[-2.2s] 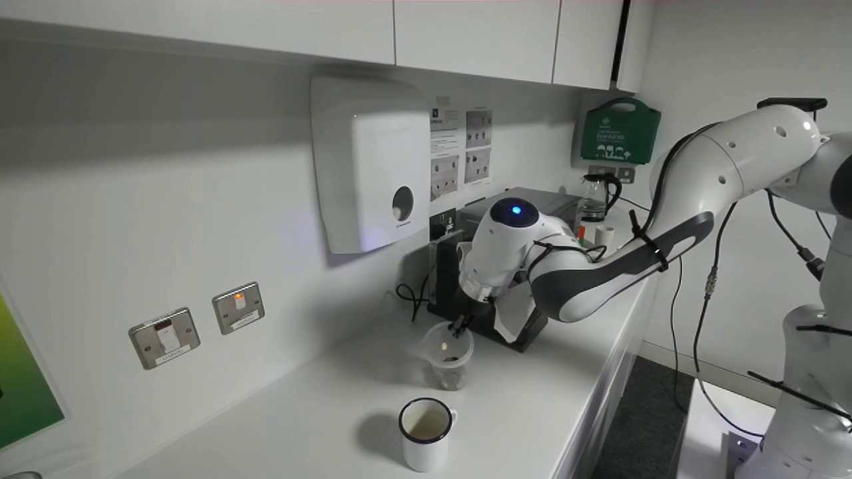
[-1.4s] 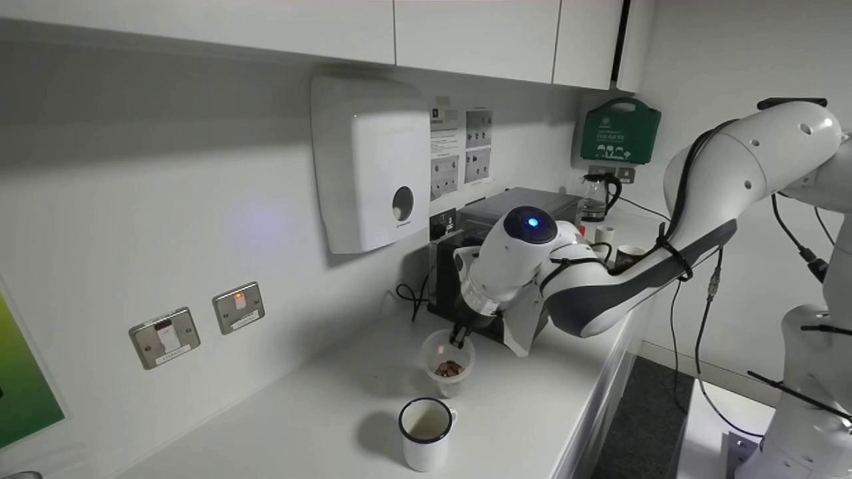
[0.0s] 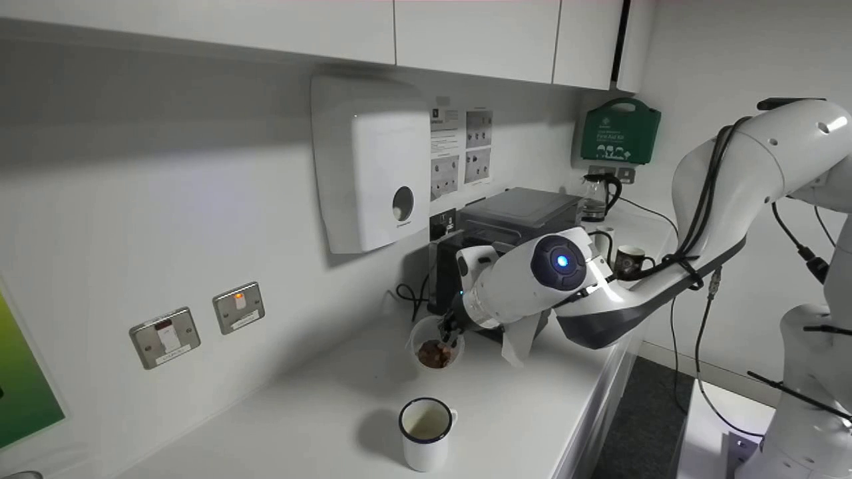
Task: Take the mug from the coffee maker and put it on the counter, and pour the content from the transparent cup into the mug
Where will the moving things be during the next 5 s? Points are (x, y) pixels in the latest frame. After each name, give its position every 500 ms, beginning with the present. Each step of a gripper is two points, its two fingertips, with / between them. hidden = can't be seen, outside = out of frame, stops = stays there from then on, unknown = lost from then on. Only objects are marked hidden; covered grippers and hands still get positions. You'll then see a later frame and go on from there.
transparent plastic cup: (435, 346) (435, 349) (435, 353) (435, 358) (435, 365) (434, 362) (438, 356) (439, 357) (437, 362) (432, 364) (427, 365)
small brown and red pieces: (434, 354) (435, 358) (436, 362) (437, 367) (437, 374) (435, 369) (439, 356) (442, 353) (441, 356) (436, 360) (429, 362)
gripper: (442, 322)/(440, 326) (447, 325)/(444, 329) (447, 332)/(444, 335) (447, 333)/(444, 337) (447, 345)/(445, 349) (445, 341)/(443, 345) (454, 330)/(451, 334) (456, 331)/(453, 335) (454, 337)/(451, 341) (449, 344)/(446, 347) (444, 346)/(441, 349)

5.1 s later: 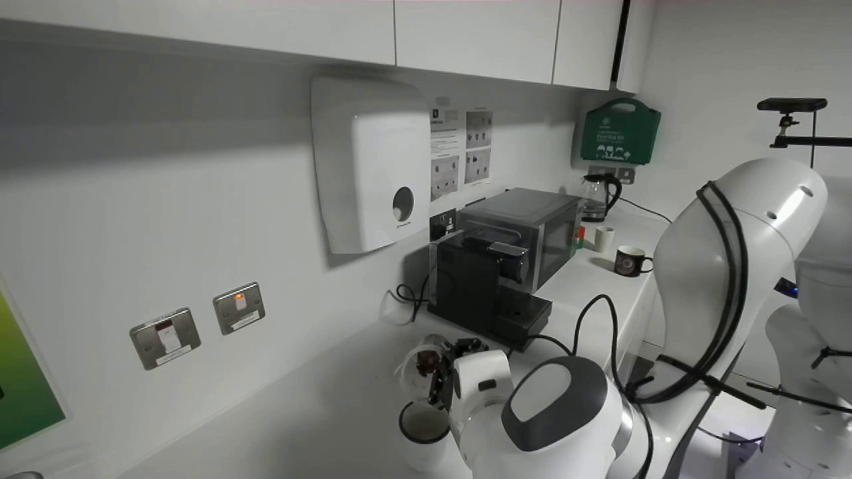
transparent plastic cup: (426, 365) (425, 362) (425, 357) (426, 349) (427, 340) stops
small brown and red pieces: (429, 362) (428, 359) (428, 355) (429, 349) (430, 342) stops
gripper: (443, 345)/(440, 349) (442, 343)/(439, 346) (443, 340)/(440, 344) (443, 335)/(440, 338) (446, 325)/(442, 328) stops

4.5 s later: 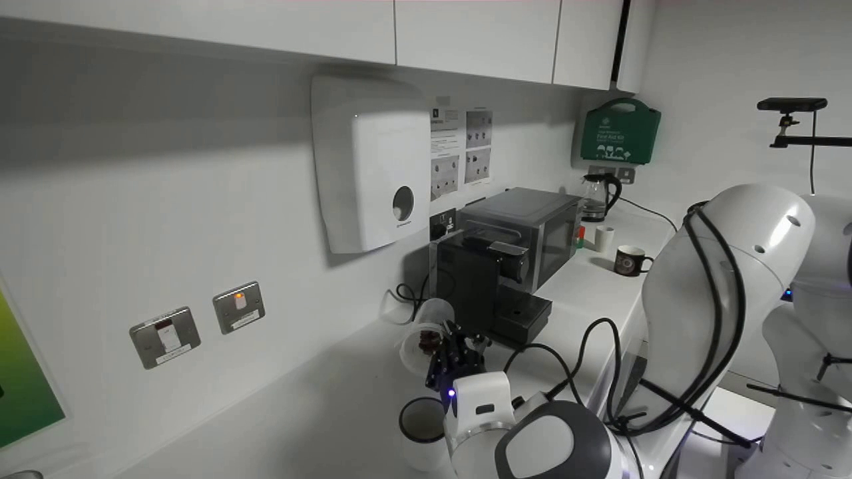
transparent plastic cup: (427, 338) (427, 338) (427, 338) (424, 351) (422, 354) (422, 353) (422, 357) (423, 357) stops
small brown and red pieces: (430, 341) (430, 341) (430, 341) (429, 355) (428, 358) (427, 357) (427, 362) stops
gripper: (446, 323)/(442, 326) (446, 323)/(442, 326) (446, 323)/(442, 326) (442, 337)/(439, 341) (440, 339)/(437, 343) (440, 337)/(437, 341) (440, 342)/(437, 345) (440, 349)/(437, 352) (441, 346)/(438, 349) stops

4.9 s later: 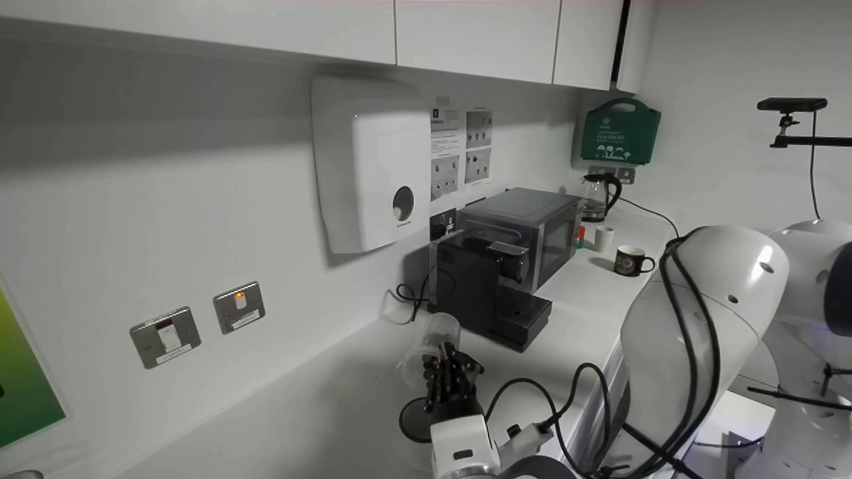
small brown and red pieces: (431, 366) (429, 371) (424, 378) (419, 384) (418, 387) (418, 390) (417, 397) (415, 403) hidden hidden hidden

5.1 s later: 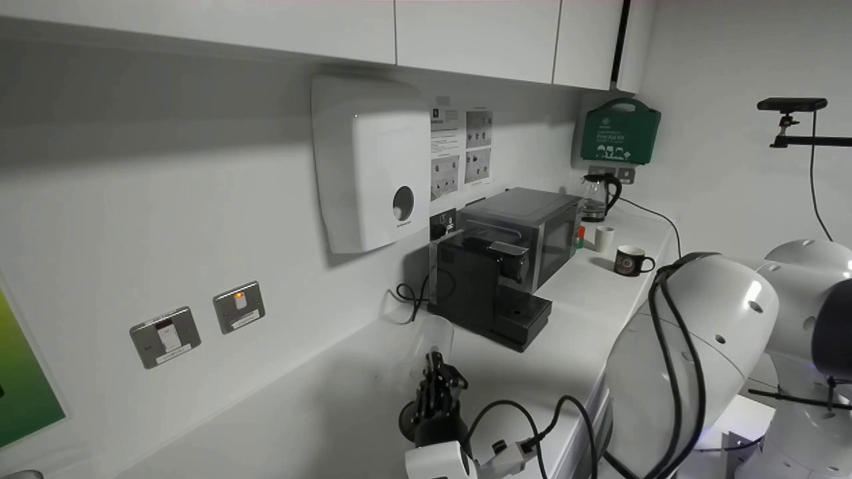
transparent plastic cup: (421, 357) (429, 354) (429, 353) (426, 351) (425, 350) (425, 349) (425, 347) (425, 344) (426, 336) (436, 328) (443, 328)
gripper: (433, 352)/(431, 355) (437, 350)/(434, 353) (436, 350)/(433, 353) (434, 348)/(432, 351) (433, 346)/(430, 349) (433, 346)/(430, 349) (434, 344)/(431, 347) (436, 342)/(433, 345) (440, 333)/(436, 335) (453, 323)/(449, 325) (466, 322)/(462, 323)

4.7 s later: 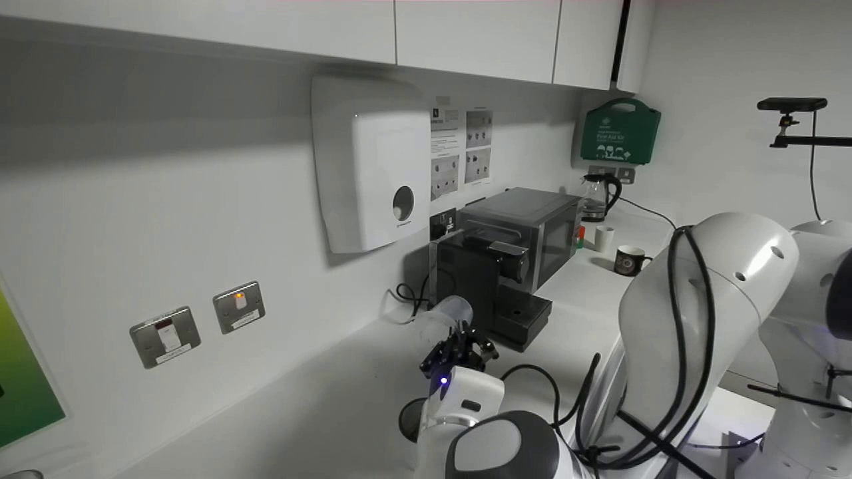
transparent plastic cup: (442, 326) (444, 329) (444, 332) (444, 335) (444, 338) (441, 340) (437, 340) (433, 340) (432, 337) (434, 339) (438, 346)
gripper: (461, 322)/(457, 324) (467, 324)/(462, 325) (467, 326)/(462, 327) (467, 326)/(462, 327) (466, 333)/(462, 334) (466, 335)/(462, 336) (464, 339)/(460, 339) (461, 338)/(456, 338) (460, 339)/(455, 338) (461, 342)/(457, 341) (463, 350)/(459, 348)

